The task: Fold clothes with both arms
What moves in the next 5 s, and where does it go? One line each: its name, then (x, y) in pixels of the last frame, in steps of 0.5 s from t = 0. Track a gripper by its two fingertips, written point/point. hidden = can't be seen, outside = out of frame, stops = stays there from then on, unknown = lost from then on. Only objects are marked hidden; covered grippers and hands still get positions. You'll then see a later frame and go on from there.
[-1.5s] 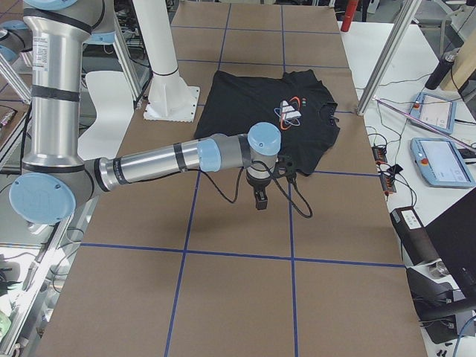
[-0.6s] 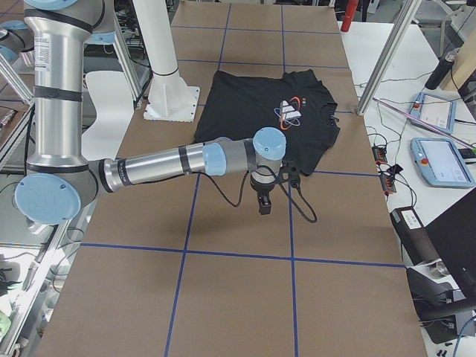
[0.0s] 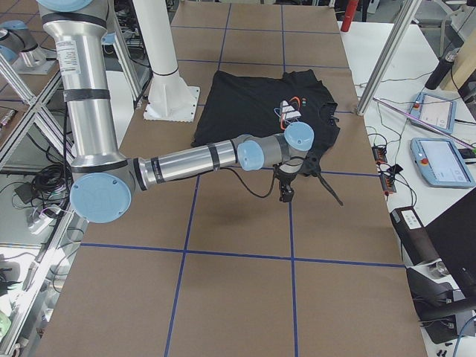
robot's right gripper: (275, 179)/(281, 200) (294, 165)/(300, 184) (306, 157)/(310, 174) (304, 154)/(307, 169) (313, 160)/(316, 174) (310, 167)/(312, 179) (308, 170)/(309, 177) (308, 167)/(308, 167) (306, 133)/(306, 133) (306, 119)/(306, 119) (310, 114)/(310, 117)

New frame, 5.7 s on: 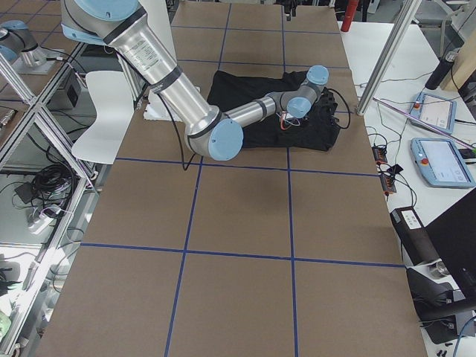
robot's left gripper: (294, 20)/(289, 24) (304, 50)/(299, 55) (311, 62)/(306, 67) (311, 66)/(308, 70) (310, 69)/(307, 72) (308, 71)/(308, 72) (308, 66)/(308, 66) (300, 59)/(300, 59) (300, 73)/(300, 73) (305, 86)/(305, 86) (307, 86)/(306, 88)
robot's right gripper: (300, 112)/(300, 127) (284, 119)/(283, 136) (277, 122)/(276, 139) stops

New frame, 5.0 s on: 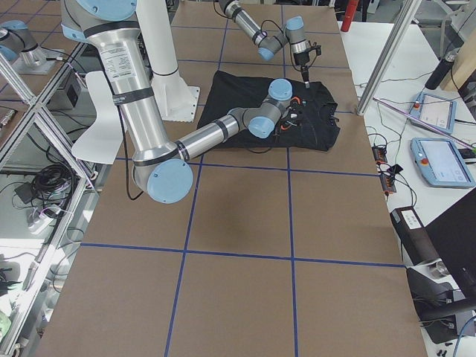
robot's left gripper: (307, 87)/(307, 88) (291, 74)/(290, 76) (282, 68)/(282, 69) (282, 68)/(281, 69) (282, 68)/(282, 69) (282, 68)/(282, 68) (282, 67)/(283, 68) (279, 65)/(280, 65) (256, 61)/(259, 61) (224, 66)/(227, 69) (220, 66)/(219, 70)
robot's right gripper: (276, 122)/(275, 140) (269, 120)/(262, 135) (233, 118)/(221, 130) (213, 125)/(200, 135) (203, 137)/(191, 145) (201, 140)/(189, 148) (199, 143)/(192, 148) (195, 142)/(194, 142) (193, 138)/(192, 138) stops

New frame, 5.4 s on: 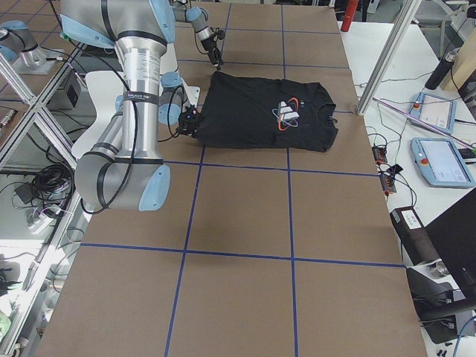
robot's left gripper: (222, 65)/(219, 70) (221, 69)/(217, 73) (221, 72)/(218, 74) (221, 72)/(219, 74) (221, 70)/(217, 73) (220, 71)/(217, 74) (220, 73)/(217, 75) (216, 71)/(216, 71) (210, 65)/(210, 65) (211, 64)/(211, 64) (224, 60)/(224, 60)
robot's right gripper: (194, 137)/(193, 137) (194, 137)/(193, 137) (194, 137)/(193, 137) (194, 136)/(194, 137) (195, 136)/(194, 137) (194, 136)/(194, 137) (194, 136)/(194, 137) (195, 136)/(194, 136) (200, 130)/(199, 131) (209, 128)/(208, 128) (223, 126)/(223, 127)

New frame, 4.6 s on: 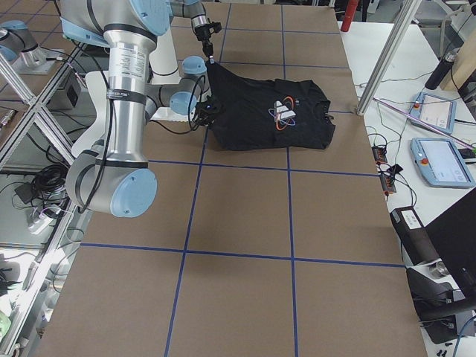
black printed T-shirt: (268, 112) (276, 112) (281, 111) (286, 112) (293, 113) stops
robot's left gripper: (212, 64)/(212, 64) (226, 59)/(226, 59) (243, 56)/(243, 56) (274, 66)/(274, 66) (300, 63)/(300, 63) (303, 65)/(303, 65) (303, 66)/(307, 66) (304, 61)/(315, 59) stops
robot's right gripper: (210, 128)/(209, 128) (225, 126)/(225, 126) (250, 125)/(250, 126) (274, 133)/(274, 134) (294, 134)/(293, 135) (310, 137)/(310, 137) (320, 135)/(317, 138) (320, 125)/(308, 136) (287, 130)/(274, 142) (269, 128)/(257, 140) (265, 131)/(254, 142)

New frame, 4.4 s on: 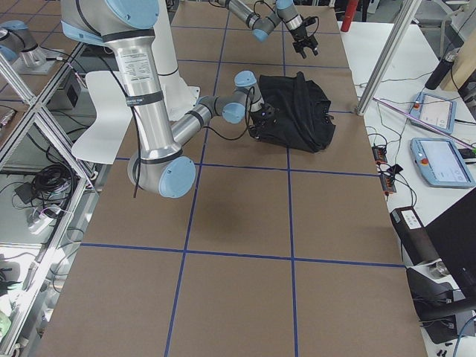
black printed T-shirt: (296, 114) (296, 114) (296, 114) (295, 114) (290, 116) (265, 124) (250, 126) (240, 126) stops
robot's left gripper: (305, 59)/(315, 56) (305, 58)/(315, 56) (304, 58)/(315, 55) (304, 58)/(314, 55) (304, 57)/(314, 54) (301, 54)/(312, 51) (295, 55)/(305, 51) (266, 69)/(274, 69) (252, 79)/(257, 83) (252, 82)/(256, 86) (255, 87)/(256, 87)
robot's right gripper: (271, 128)/(258, 140) (265, 130)/(254, 141) (265, 135)/(256, 144) (263, 138)/(263, 139) (256, 134)/(256, 134) (219, 122)/(218, 122) (183, 110)/(179, 112) (210, 98)/(195, 108) (223, 97)/(208, 107) stops

